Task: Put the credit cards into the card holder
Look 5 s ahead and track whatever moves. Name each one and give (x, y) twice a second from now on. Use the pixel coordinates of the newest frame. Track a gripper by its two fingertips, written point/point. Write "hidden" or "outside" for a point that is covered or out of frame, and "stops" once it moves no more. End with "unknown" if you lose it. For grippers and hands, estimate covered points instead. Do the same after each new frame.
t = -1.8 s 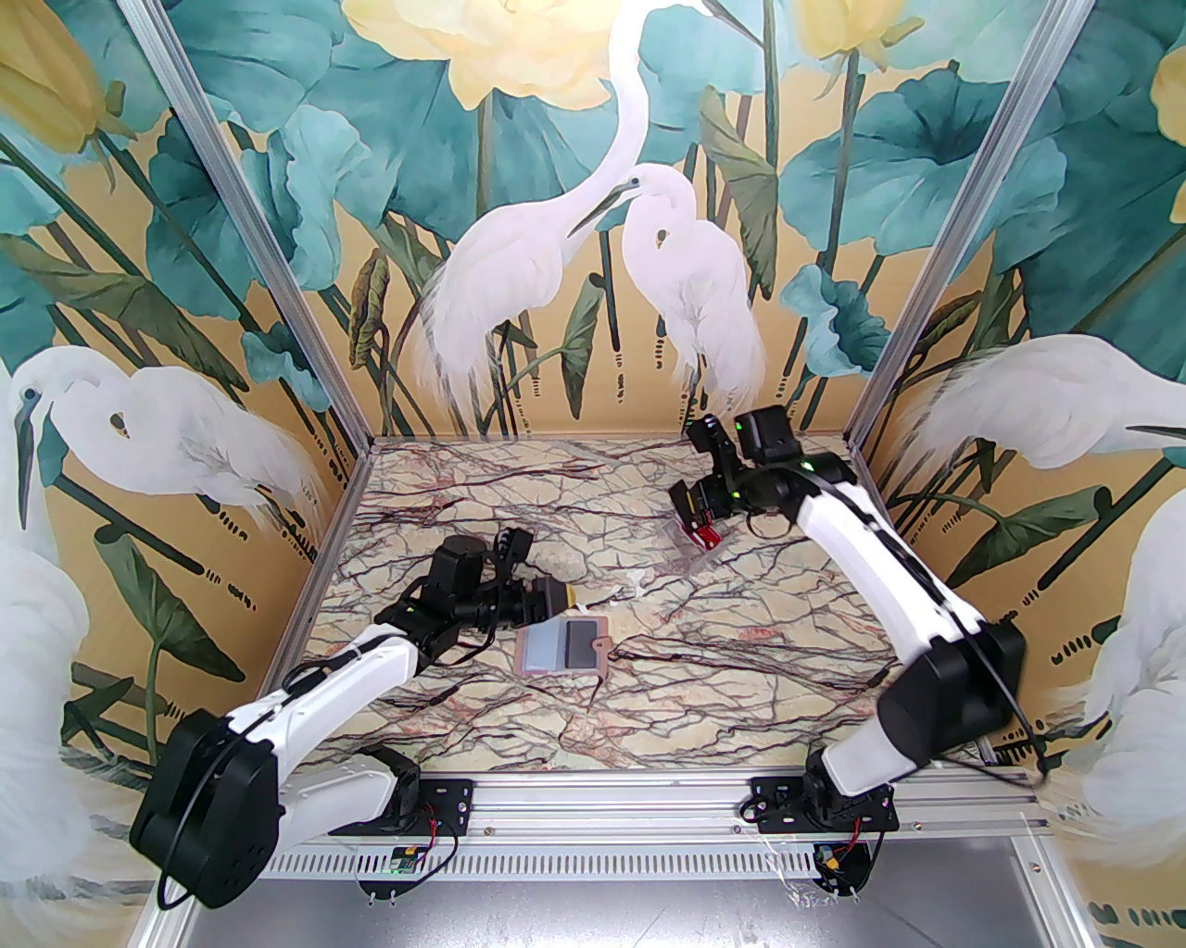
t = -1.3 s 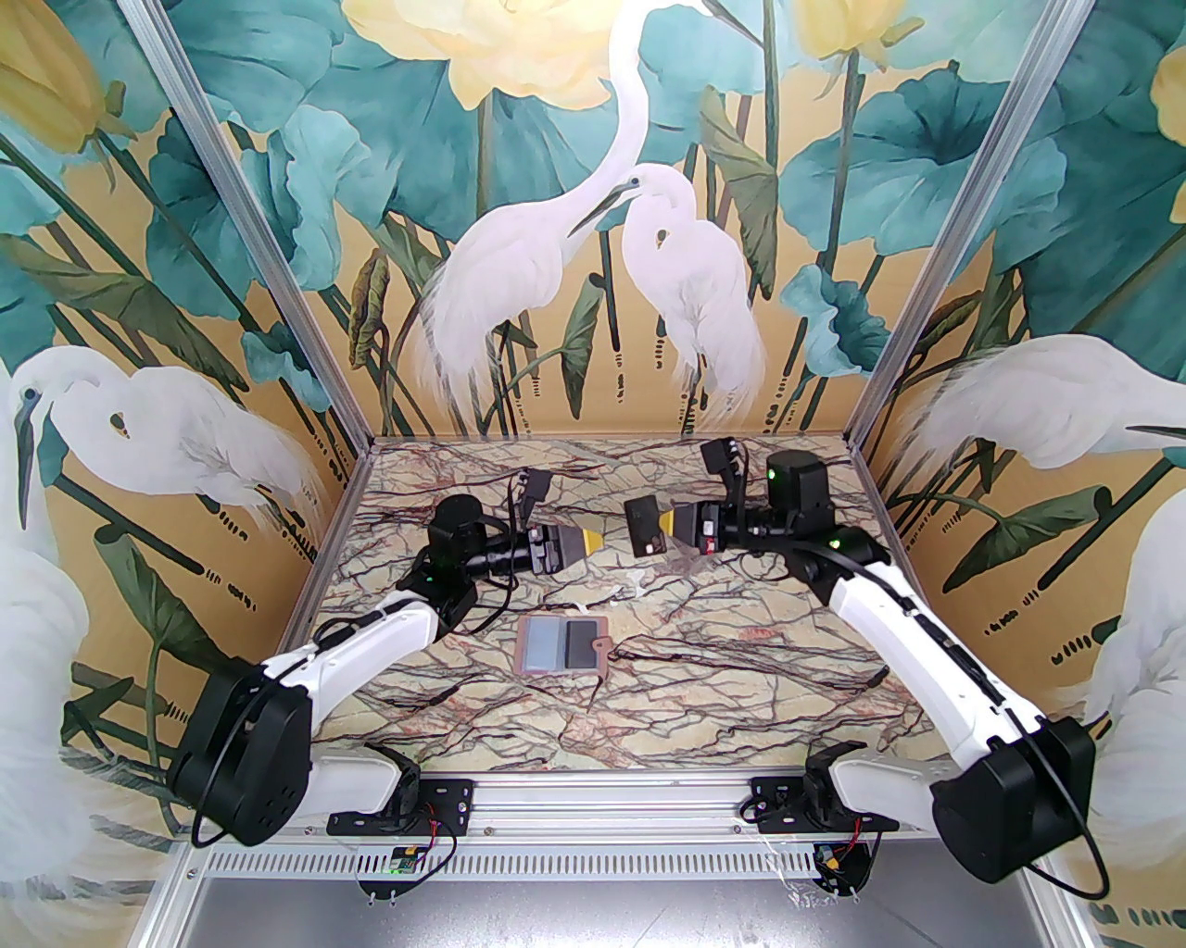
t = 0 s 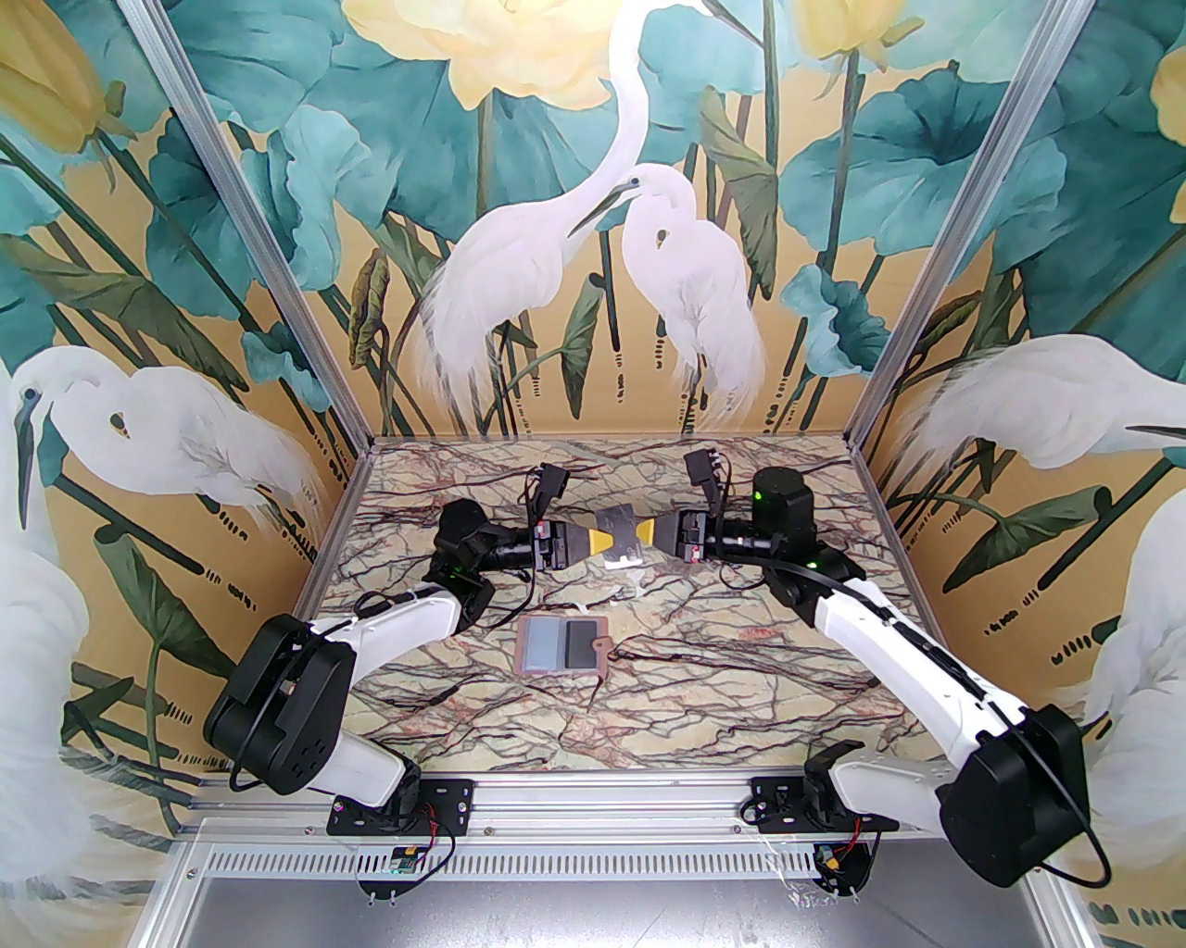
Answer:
black credit card: (621, 535) (622, 548) (624, 559) (623, 565) (624, 568) (624, 570) (602, 596) (574, 629) (568, 638) stops
left gripper: (613, 548)/(613, 539) (618, 554)/(618, 550) (620, 564)/(620, 560) (615, 567)/(615, 563) (598, 559)/(598, 553) (580, 551)/(580, 543) (556, 587)/(556, 578) (530, 633)/(530, 626) (524, 643)/(524, 636) stops
right gripper: (634, 531)/(634, 535) (627, 547)/(629, 554) (631, 556)/(632, 563) (633, 560)/(633, 565) (632, 564)/(632, 568) (630, 568)/(630, 572) (608, 594)/(609, 597) (580, 625)/(582, 629) (573, 634)/(575, 638) stops

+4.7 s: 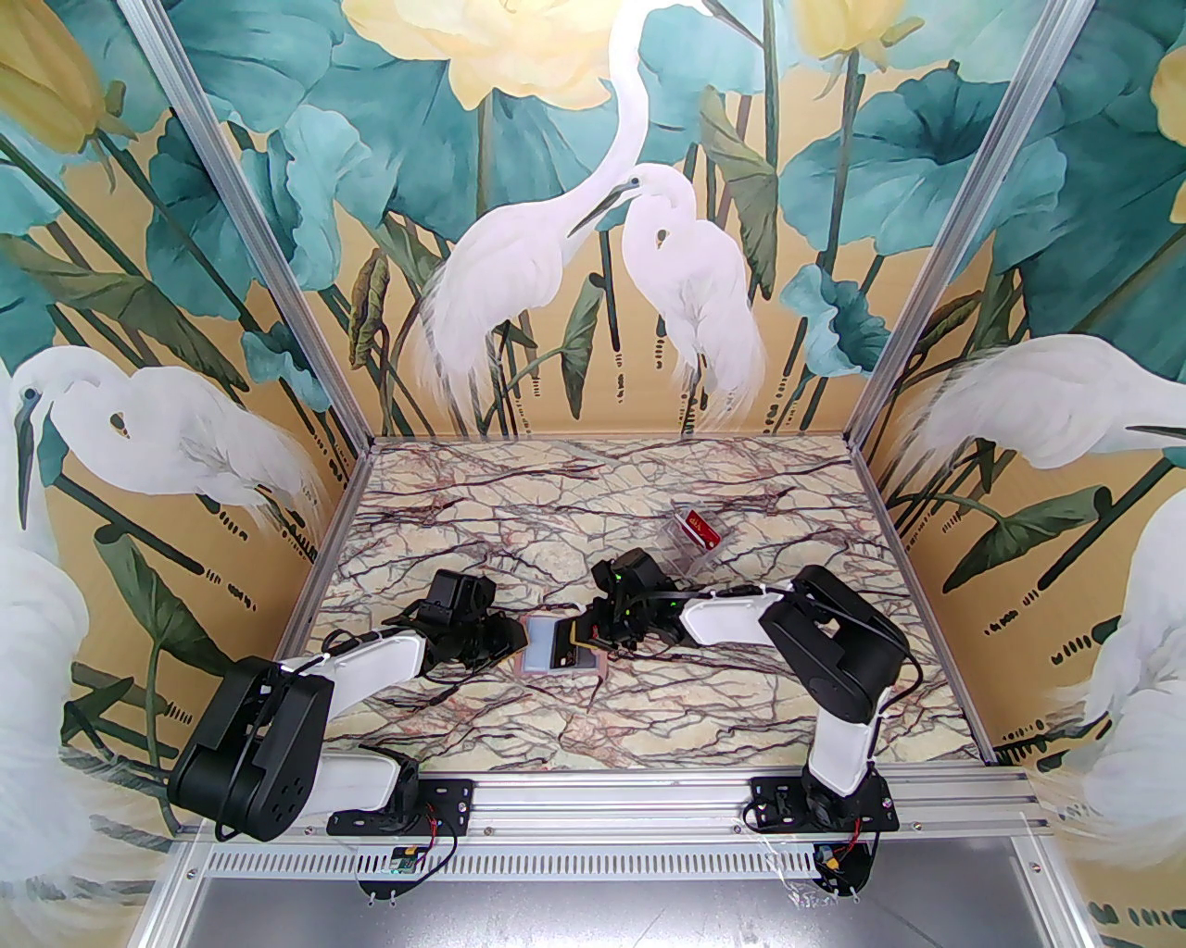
black credit card: (565, 642) (562, 642) (560, 642) (558, 642) stops
right gripper: (571, 639)/(573, 642) (565, 637)/(577, 646) (574, 632)/(583, 642) (575, 636)/(578, 641) (566, 639)/(568, 643) (560, 642)/(562, 645) (564, 637)/(567, 640) (570, 636)/(574, 640) (571, 649)/(575, 652) (591, 649)/(595, 653) (593, 645)/(597, 649)

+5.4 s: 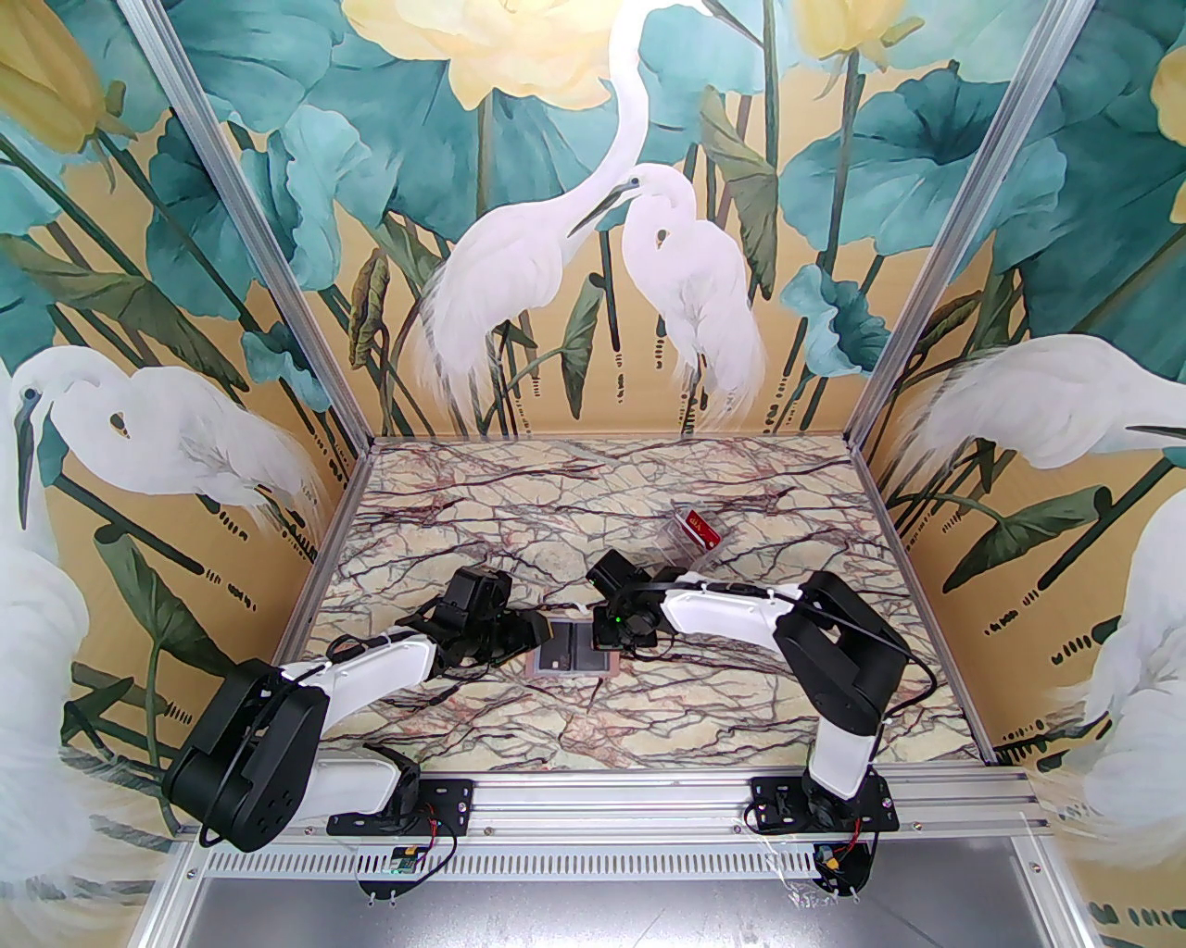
black credit card: (554, 646) (558, 646) (560, 646) (561, 646) (564, 646) (565, 646) (565, 646) (566, 646) (574, 646) (592, 645) (610, 643)
pink card holder: (573, 648) (576, 648) (578, 648) (580, 648) (582, 648) (582, 648) (582, 648) (583, 648) (591, 646) (609, 645) (627, 645)
left gripper: (537, 646)/(550, 630) (539, 646)/(554, 630) (539, 646)/(554, 630) (539, 646)/(554, 630) (540, 646)/(554, 630) (541, 646)/(554, 630) (541, 646)/(554, 630) (542, 646)/(554, 629) (550, 643)/(561, 626) (573, 636)/(584, 620) (597, 628)/(607, 613)
right gripper: (595, 642)/(599, 646) (576, 641)/(580, 644) (578, 648)/(582, 652) (573, 652)/(576, 655) (576, 652)/(580, 655) (576, 652)/(580, 656) (576, 654)/(580, 658) (580, 653)/(584, 657) (599, 642)/(603, 646) (613, 632)/(616, 636) (626, 623)/(630, 626)

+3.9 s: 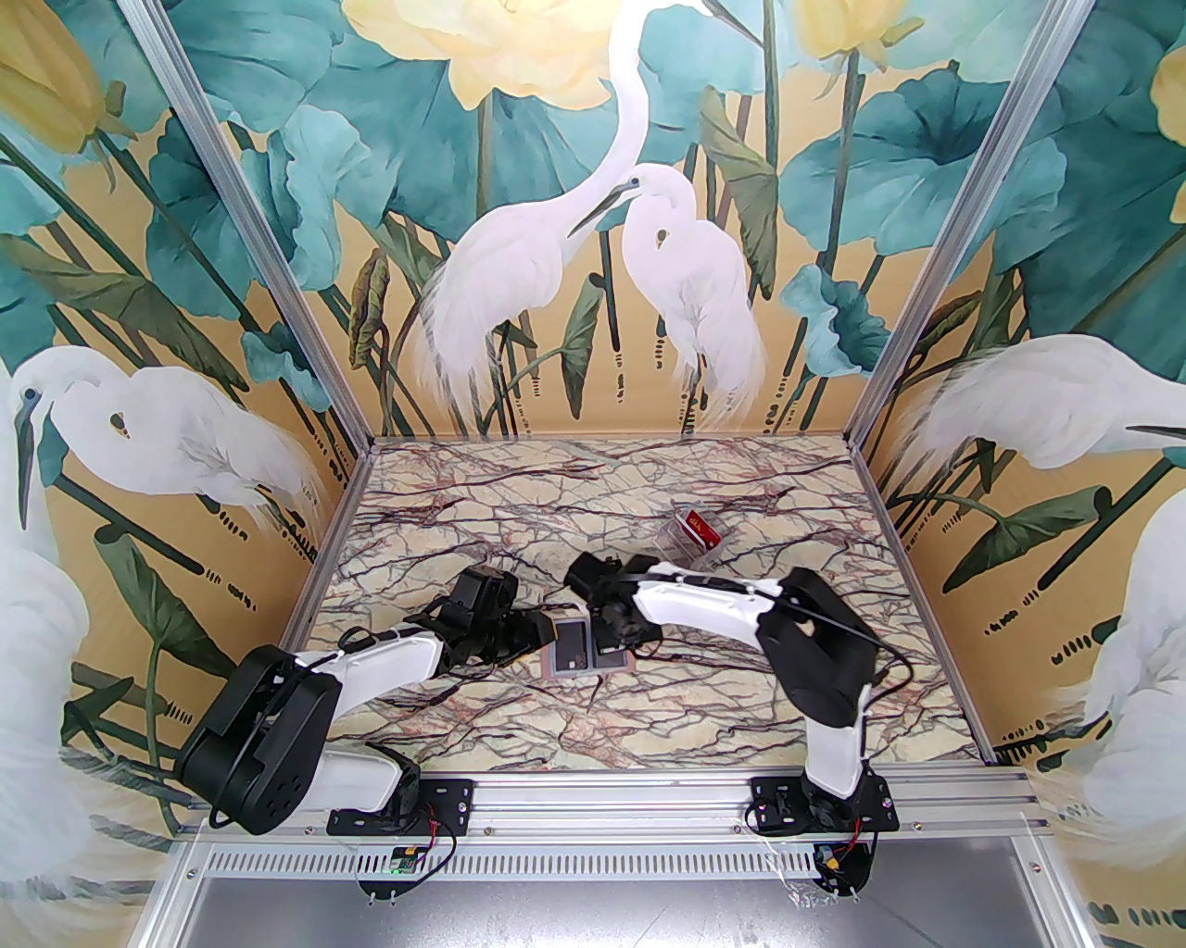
black credit card: (571, 646) (589, 645) (606, 644) (628, 642) hidden hidden hidden hidden hidden hidden hidden
pink card holder: (587, 646) (605, 646) (623, 645) (645, 644) (658, 648) stops
left gripper: (545, 644)/(556, 628) (569, 637)/(579, 621) (592, 630)/(602, 614) (619, 622)/(628, 607) (656, 630)/(669, 615) (656, 628)/(669, 613) (654, 631)/(665, 617) (658, 637)/(665, 630) stops
right gripper: (597, 644)/(600, 648) (610, 634)/(614, 638) (623, 625)/(627, 628) (643, 613)/(647, 617) (686, 624)/(689, 630) (680, 633)/(686, 639) (676, 642)/(682, 648) (702, 637)/(706, 642) (696, 639)/(700, 644) stops

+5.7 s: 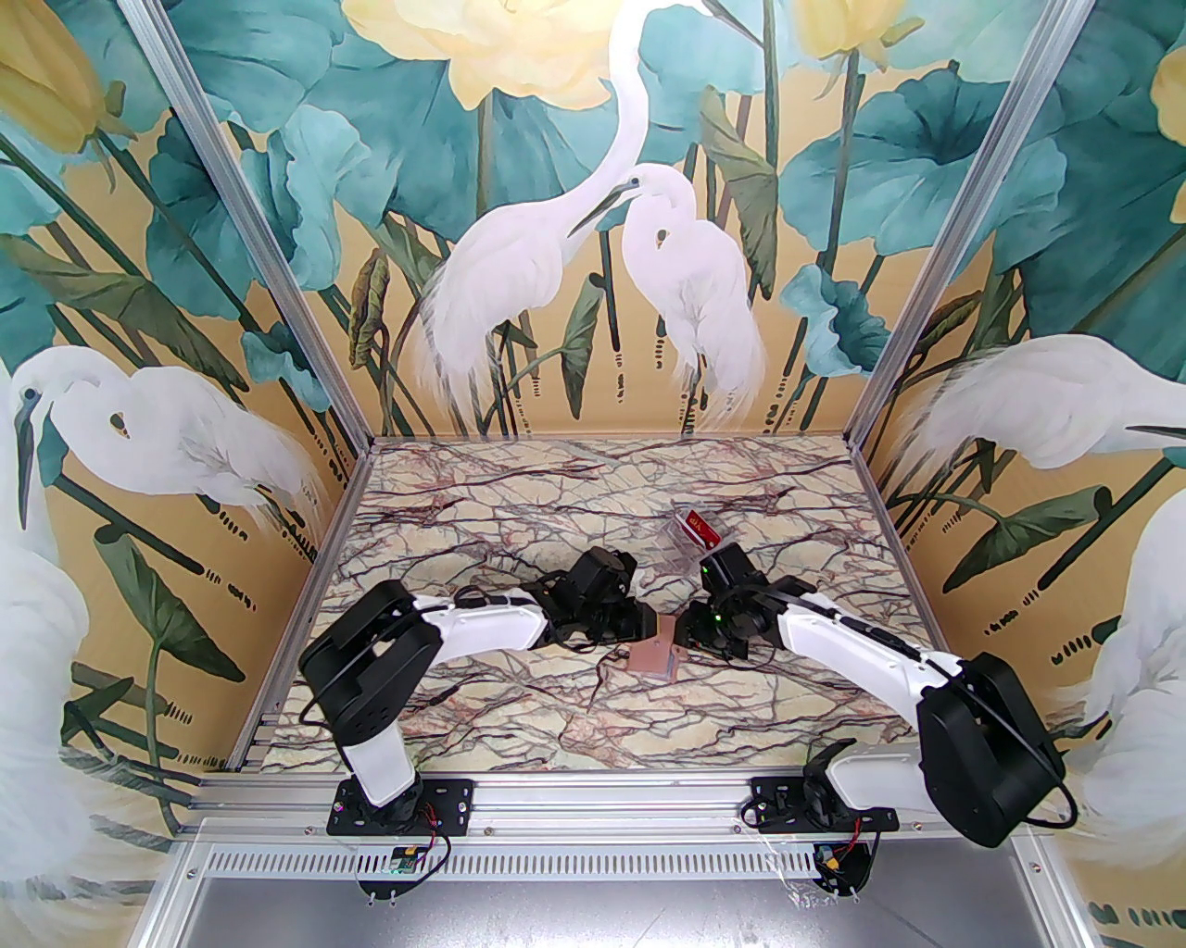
left gripper: (652, 630)/(658, 624) (649, 635)/(654, 629) (647, 639)/(651, 634) (645, 642)/(649, 637) (645, 642)/(649, 637) (645, 642)/(649, 637) (645, 642)/(649, 637) (645, 642)/(649, 637) (645, 643)/(649, 638) (642, 645)/(646, 640) (635, 648)/(638, 642)

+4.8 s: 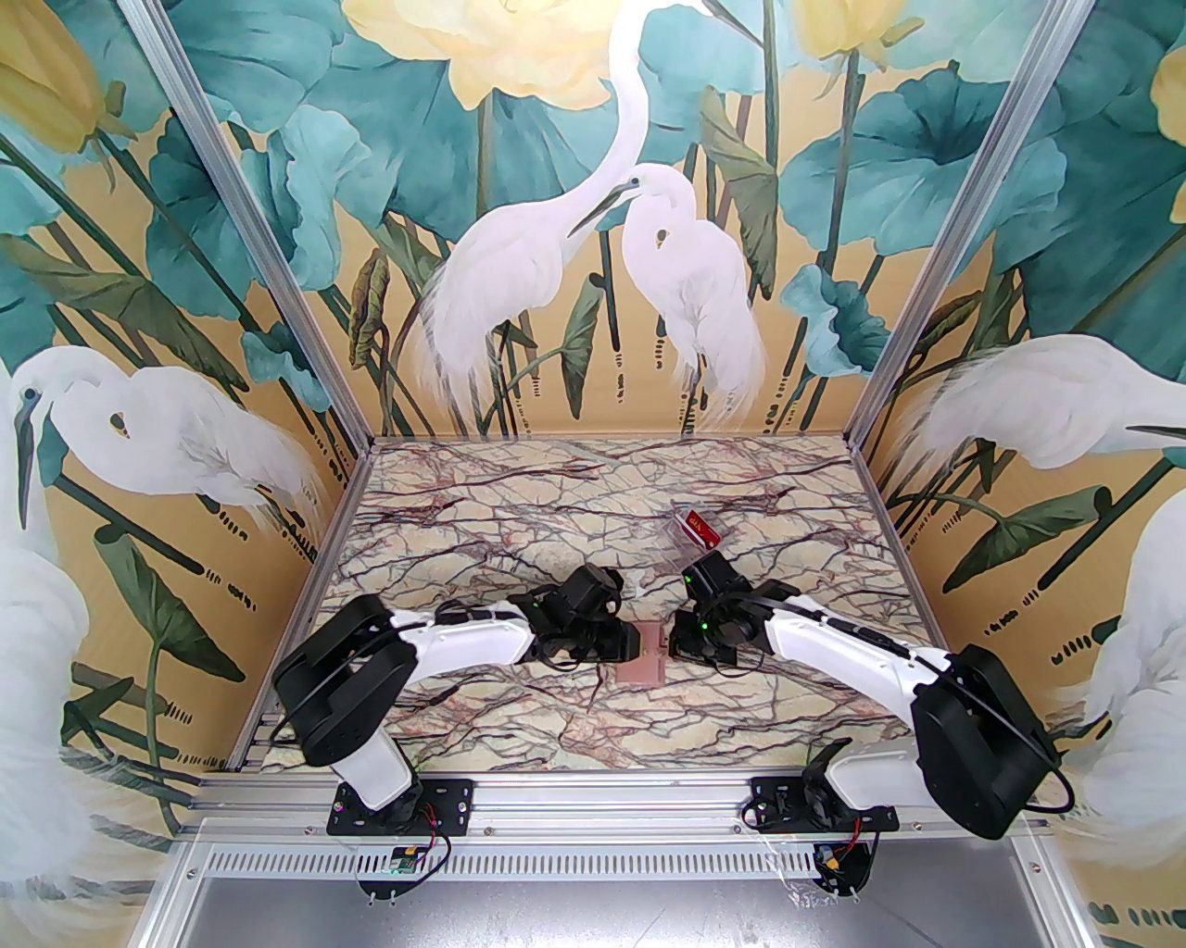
left gripper: (637, 646)/(641, 641) (631, 650)/(634, 644) (627, 652)/(631, 646) (628, 652)/(632, 646) (631, 650)/(635, 645) (632, 650)/(636, 644) (632, 650)/(636, 644) (632, 650)/(636, 644) (565, 631)/(588, 621) (481, 608)/(529, 592) (397, 584)/(470, 563)
right gripper: (669, 646)/(673, 652) (669, 643)/(675, 653) (664, 643)/(674, 655) (654, 644)/(665, 654) (659, 648)/(667, 655) (660, 649)/(665, 655) (656, 649)/(662, 654) (653, 648)/(659, 654) (686, 626)/(712, 636) (729, 598)/(779, 615) (772, 570)/(846, 593)

